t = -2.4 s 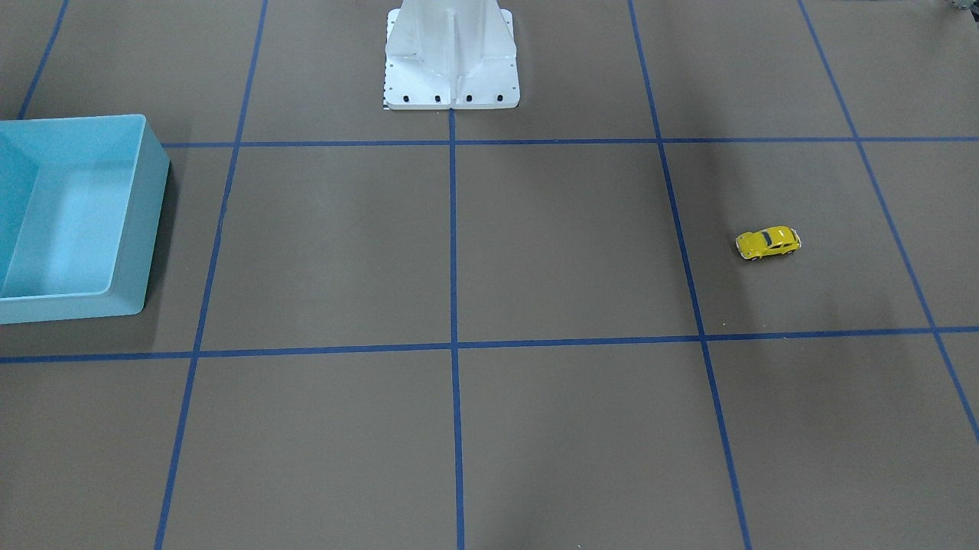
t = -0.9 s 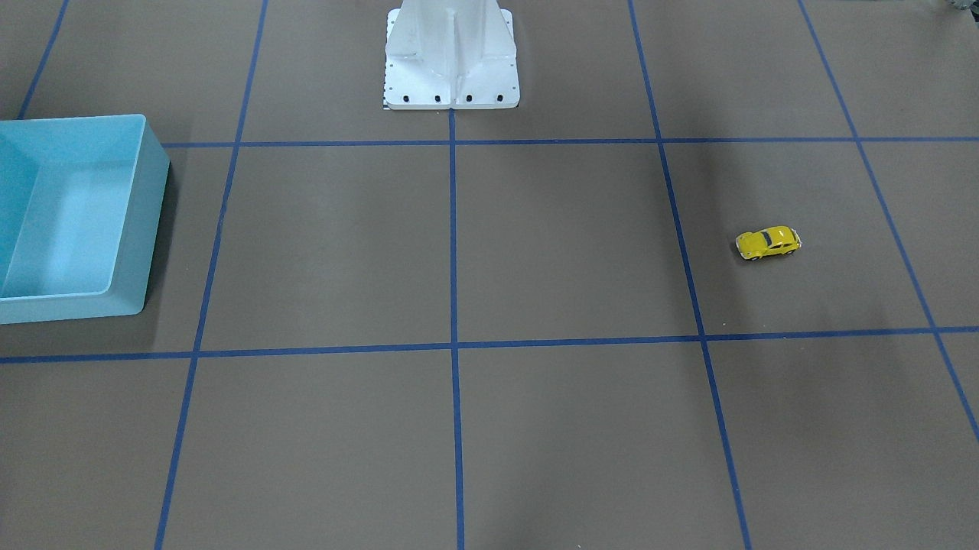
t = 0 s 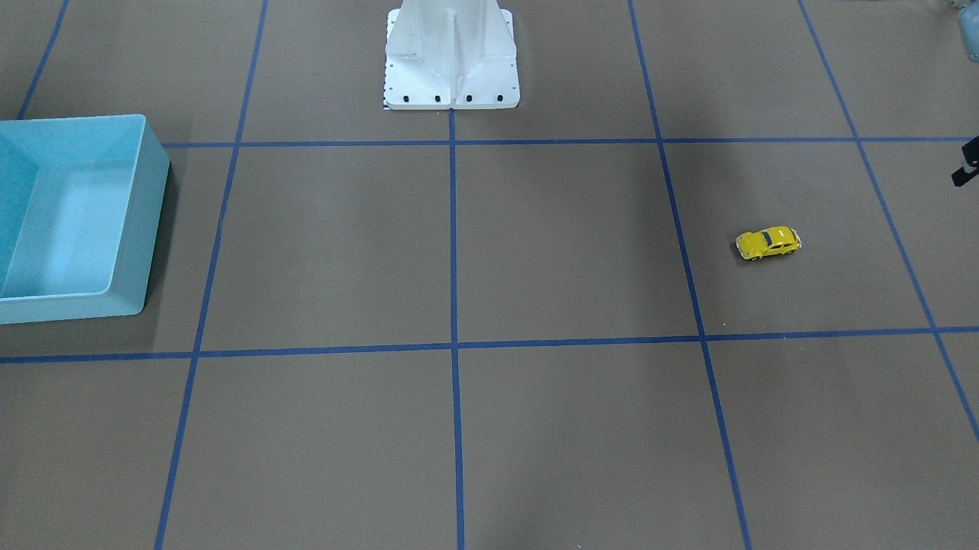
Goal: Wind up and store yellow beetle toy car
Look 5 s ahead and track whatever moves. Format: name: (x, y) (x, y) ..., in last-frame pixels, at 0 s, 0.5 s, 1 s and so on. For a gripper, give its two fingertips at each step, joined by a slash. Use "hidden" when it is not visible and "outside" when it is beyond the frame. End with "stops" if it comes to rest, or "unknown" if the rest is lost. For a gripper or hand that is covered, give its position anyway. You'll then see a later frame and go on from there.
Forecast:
robot's left gripper: outside/(954, 183) (947, 216)/(889, 191) (871, 207)/(824, 170) (842, 203)/(805, 161) (839, 209)/(820, 166) (840, 222)/(823, 179) (835, 243)/(818, 199) (833, 261)/(815, 216) (815, 262)/(798, 217) (788, 255)/(774, 210) (787, 254)/(773, 210)

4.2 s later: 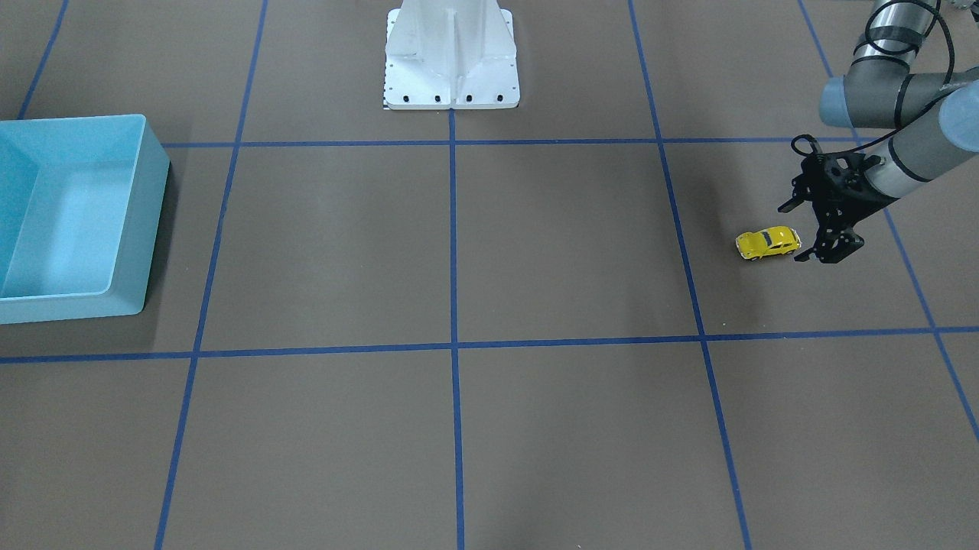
yellow beetle toy car: (768, 243) (768, 243) (768, 243) (768, 243) (769, 243) (770, 242) (769, 241) (726, 237) (684, 232) (657, 229) (659, 229)
robot's left gripper: (796, 258)/(781, 214) (789, 255)/(775, 210) (784, 254)/(770, 210) (782, 256)/(768, 216) (780, 254)/(768, 220) (779, 253)/(769, 226) (781, 252)/(774, 231) (760, 254)/(753, 233) (688, 249)/(685, 228) (657, 241)/(656, 220) (659, 241)/(658, 220)

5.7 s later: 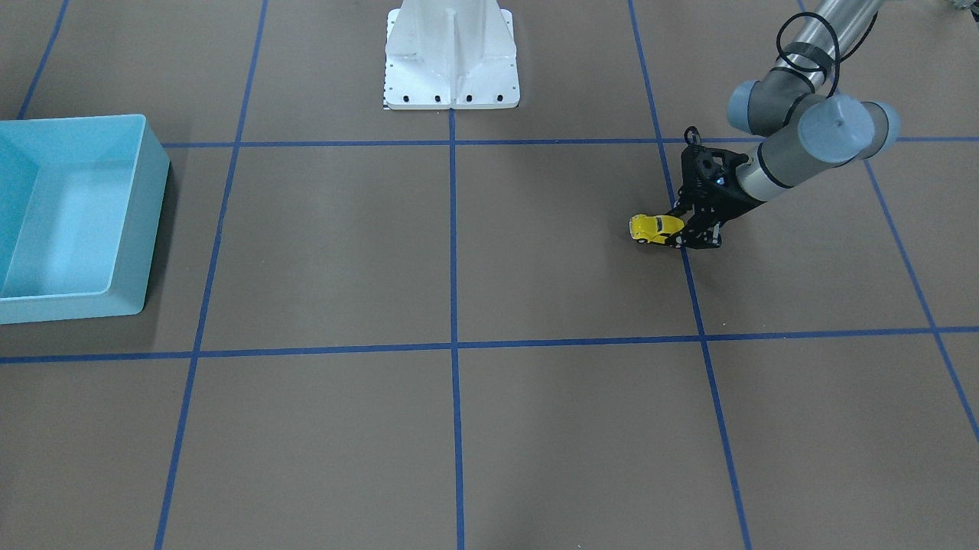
yellow beetle toy car: (661, 229) (665, 229) (670, 229) (675, 228) (682, 228) (689, 229) (695, 229) (700, 228) (698, 228) (656, 228) (614, 229)
robot's left gripper: (667, 242)/(666, 221) (671, 241)/(669, 220) (677, 240)/(675, 219) (681, 239)/(680, 218) (692, 240)/(689, 219) (696, 240)/(694, 219) (702, 240)/(699, 219) (707, 240)/(704, 219) (713, 239)/(709, 218) (715, 242)/(711, 215) (721, 248)/(714, 205)

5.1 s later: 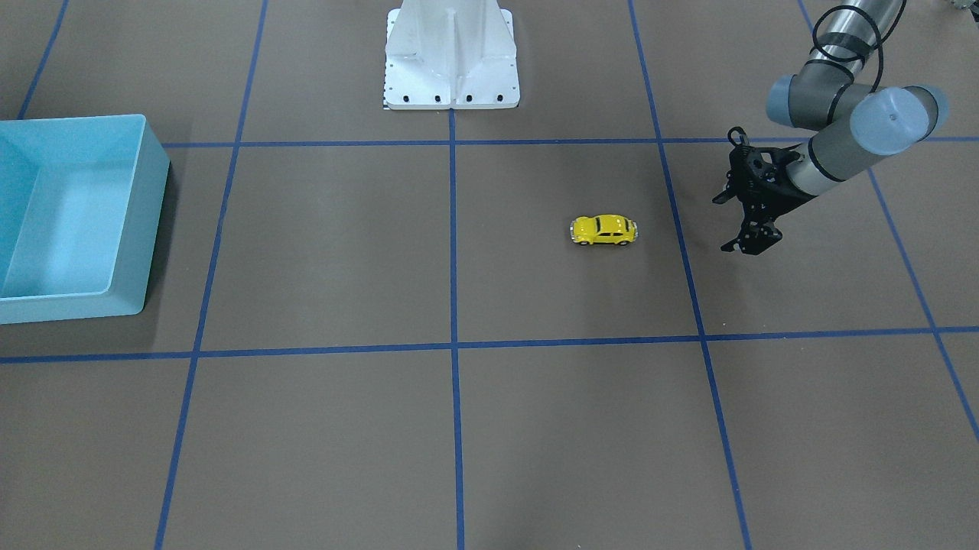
yellow beetle toy car: (603, 229) (545, 230) (487, 231) (477, 231) stops
robot's left gripper: (722, 248)/(715, 205) (731, 251)/(721, 207) (747, 254)/(734, 209) (801, 265)/(778, 219) (937, 258)/(889, 218) outside outside outside outside outside outside
robot's right gripper: outside outside outside outside outside outside outside (130, 246)/(85, 302) (199, 232)/(172, 289) (224, 224)/(207, 280) (229, 219)/(210, 274)

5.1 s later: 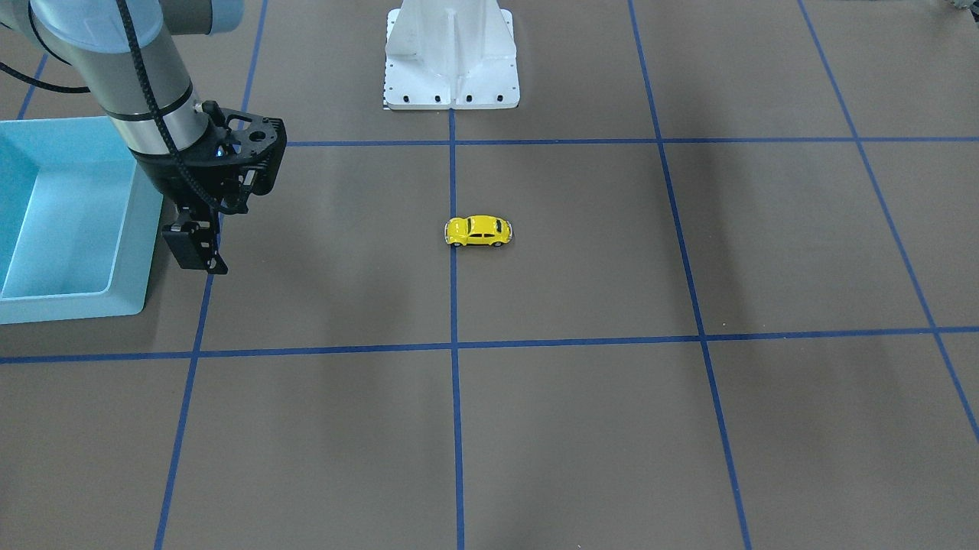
robot's right gripper: (237, 215)/(217, 269) (262, 198)/(250, 251) (304, 194)/(301, 243) (392, 213)/(393, 263) (454, 204)/(454, 252) (453, 200)/(454, 243) (452, 198)/(452, 239) (452, 197)/(451, 238) (452, 201)/(451, 240) (453, 216)/(451, 255) (463, 222)/(459, 262)

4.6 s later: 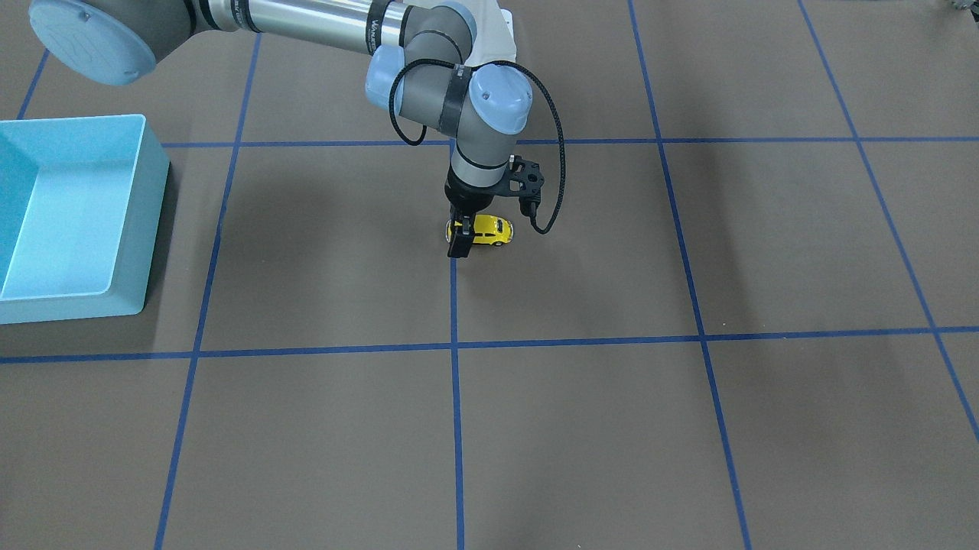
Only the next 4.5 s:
yellow beetle toy car: (480, 231) (481, 230) (481, 230) (452, 241) (351, 279) (220, 293) (45, 268) (23, 266) (42, 271) (60, 275)
robot's right gripper: (454, 218)/(451, 258) (464, 221)/(461, 261) (468, 223)/(465, 253) (463, 229)/(461, 254) (383, 269)/(372, 298) (198, 279)/(175, 311) (31, 248)/outside outside (18, 215)/outside (28, 207)/outside

